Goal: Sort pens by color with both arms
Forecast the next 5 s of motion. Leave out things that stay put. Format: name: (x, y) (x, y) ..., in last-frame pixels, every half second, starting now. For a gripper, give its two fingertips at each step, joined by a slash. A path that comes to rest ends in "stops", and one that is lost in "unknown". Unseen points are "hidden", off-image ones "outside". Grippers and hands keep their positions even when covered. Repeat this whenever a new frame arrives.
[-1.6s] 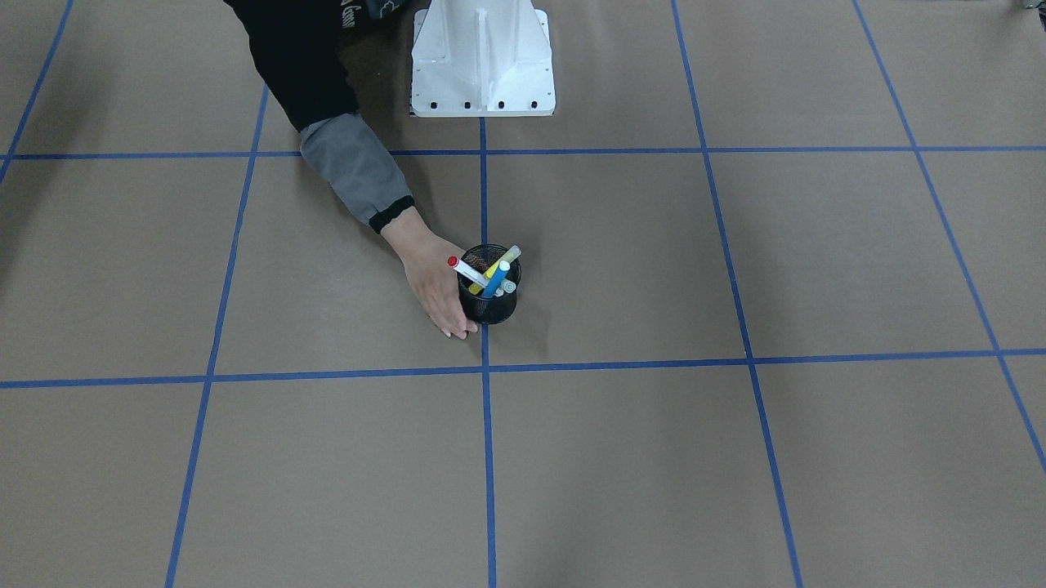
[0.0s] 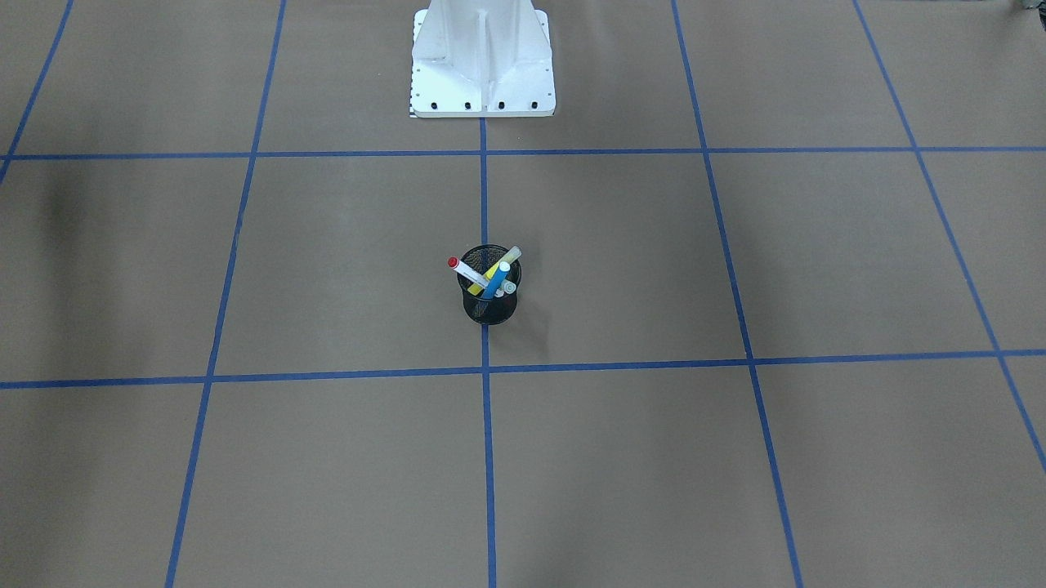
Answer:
robot's left gripper: outside outside outside/(1023, 382) (906, 331)/(843, 341) (772, 275)/(711, 284) (721, 256)/(661, 263) (700, 252)/(641, 258) (694, 249)/(635, 255) stops
robot's right gripper: outside (112, 326)/(24, 331) (281, 304)/(195, 317) (380, 285)/(299, 301) (454, 278)/(382, 296) (497, 259)/(435, 277) (508, 253)/(457, 268) (512, 265)/(469, 277) (513, 269)/(475, 280) (508, 274)/(479, 282) (502, 277)/(482, 282)

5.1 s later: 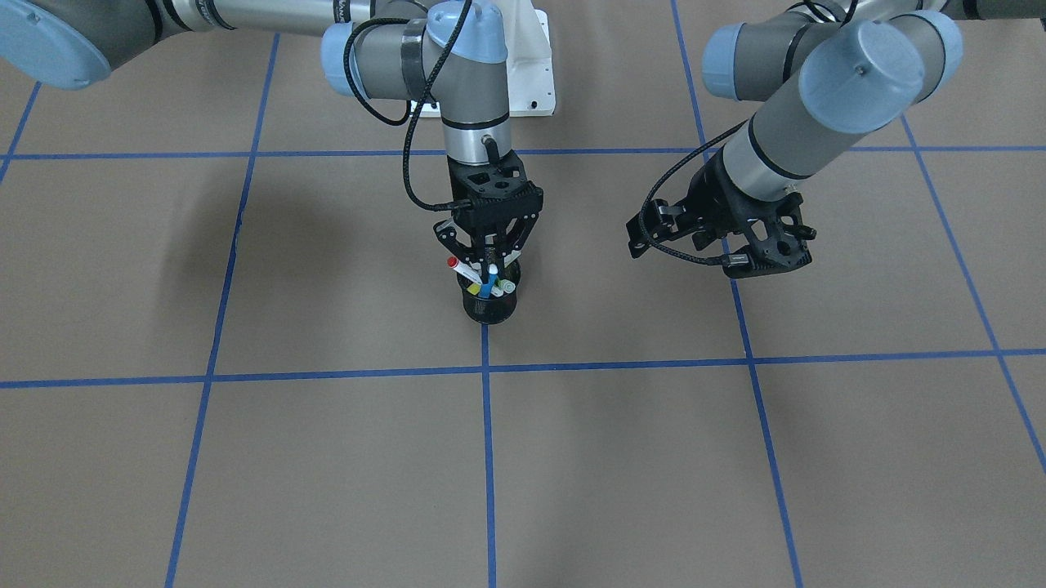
blue pen: (485, 291) (484, 290) (479, 284) (454, 282) (370, 370) (287, 458) (311, 434) (344, 408) (355, 432) (359, 444) (356, 444)
robot's left gripper: (694, 246)/(635, 252) (692, 246)/(633, 251) (670, 245)/(610, 255) (631, 254)/(571, 269) (584, 258)/(525, 281) (532, 243)/(492, 284) (486, 256)/(470, 304) (468, 251)/(456, 294) (457, 250)/(448, 288) (453, 256)/(446, 284) (454, 265)/(449, 285)
robot's right gripper: (500, 277)/(484, 282) (500, 273)/(488, 276) (485, 273)/(472, 276) (464, 253)/(449, 257) (365, 360)/(347, 364) (281, 477)/(264, 477) (283, 457)/(268, 453) (348, 410)/(334, 407) (348, 402)/(332, 399) (353, 415)/(315, 409) (246, 456)/(165, 435)

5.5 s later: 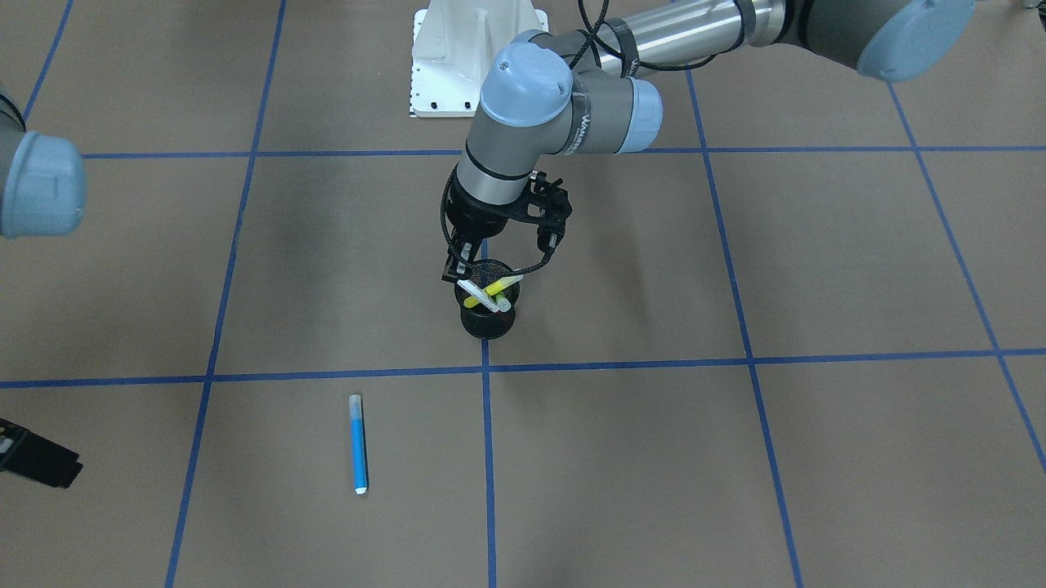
red and white marker: (476, 292) (457, 277) (431, 283) (403, 310) (400, 372) (399, 400) (400, 390) stops
robot's left gripper: (451, 271)/(449, 280) (437, 252)/(434, 261) (392, 224)/(384, 231) (385, 256)/(372, 259) (381, 332)/(367, 333) (403, 371)/(389, 372) (402, 358)/(390, 359) (404, 339)/(392, 340) (403, 341)/(392, 342) (404, 339)/(366, 340) (405, 322)/(333, 320)
robot's right gripper: (74, 479)/outside outside outside outside outside outside outside outside outside outside outside

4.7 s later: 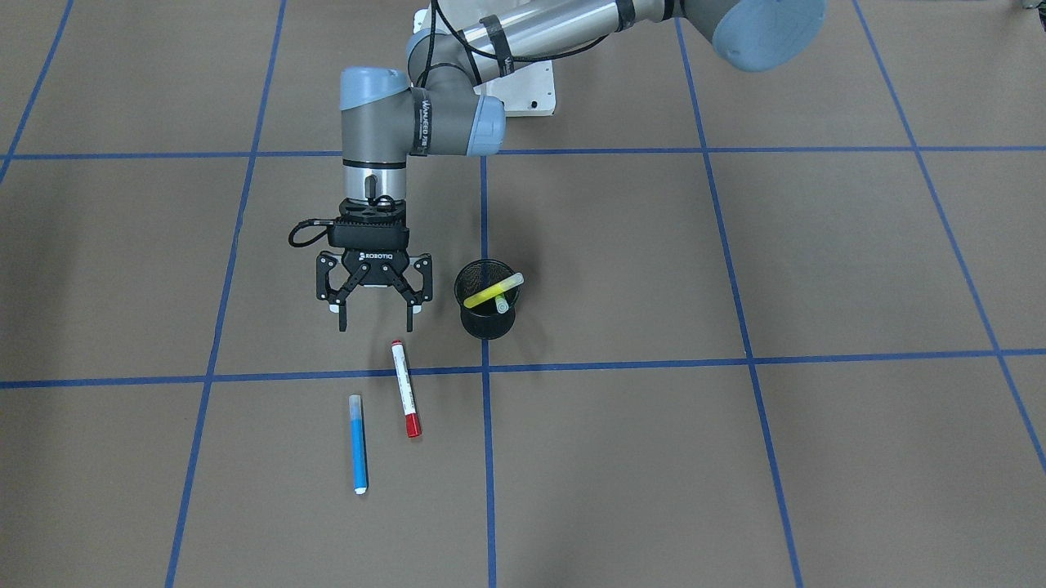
robot's left gripper: (405, 332)/(346, 332) (423, 311)/(347, 309) (576, 280)/(499, 278) (750, 303)/(678, 305) (944, 315)/(872, 321) (1036, 326)/(966, 332) outside/(1016, 340) outside/(1030, 340) stops
robot's right gripper: outside outside outside (67, 351)/outside (375, 319)/(296, 346) (493, 313)/(423, 338) (535, 326)/(483, 344) (545, 313)/(506, 327) (530, 317)/(493, 330) (521, 320)/(494, 329) (512, 320)/(491, 326)

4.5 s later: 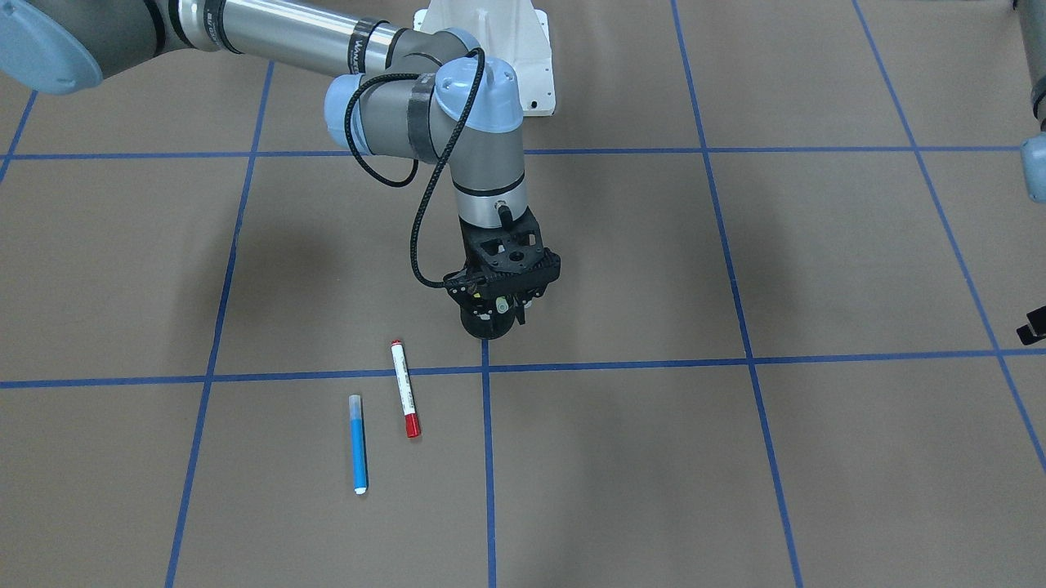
green highlighter: (497, 297) (497, 296) (498, 295) (498, 294) (492, 281) (480, 290) (462, 327) (444, 364) (431, 389) hidden hidden
robot's left gripper: outside/(1026, 339) outside/(1026, 339) outside/(1026, 339) outside/(1026, 339) outside/(1021, 339) (1044, 323)/(994, 340) (959, 299)/(911, 319) (901, 298)/(855, 324) (800, 295)/(744, 315) (712, 279)/(645, 277) (628, 272)/(558, 261)
robot's right gripper: (520, 321)/(494, 329) (512, 320)/(491, 326) (509, 315)/(497, 319) (511, 310)/(499, 313) (511, 298)/(501, 301) (490, 281)/(479, 284) (474, 302)/(461, 304) (448, 382)/(432, 385) (426, 431)/(411, 432) (417, 409)/(403, 409) (460, 414)/(447, 415)

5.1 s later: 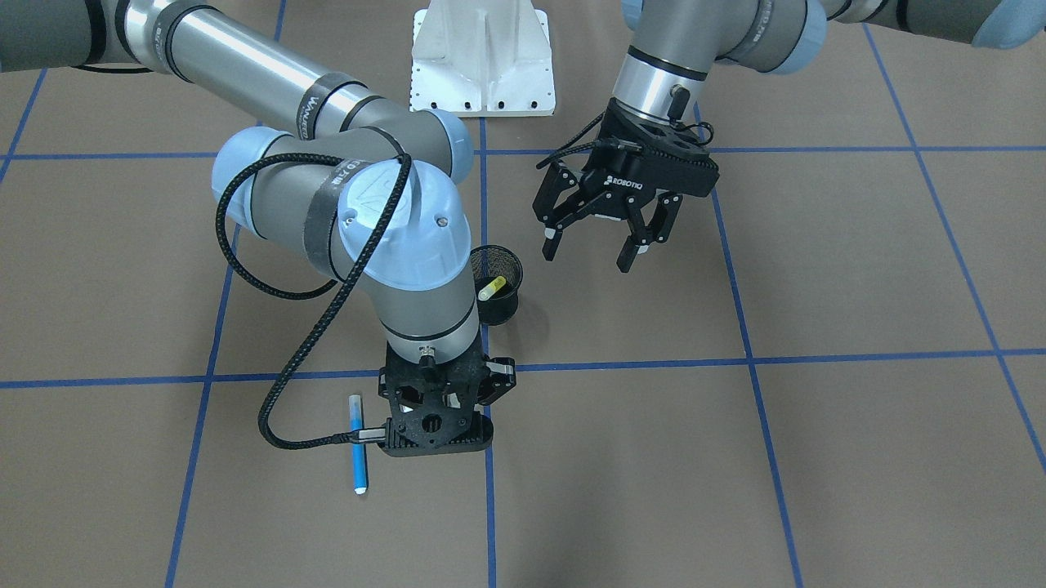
robot's left gripper: (621, 271)/(551, 259) (613, 267)/(543, 253) (608, 261)/(544, 247) (556, 264)/(499, 253) (517, 286)/(480, 281) (515, 302)/(481, 299) (507, 295)/(473, 293) (502, 293)/(473, 290) (501, 295)/(471, 293) stops
robot's right gripper: (465, 413)/(451, 414) (483, 411)/(438, 415) (452, 435)/(374, 439) (292, 465)/(204, 463) (99, 471)/(7, 463) outside outside outside outside outside outside

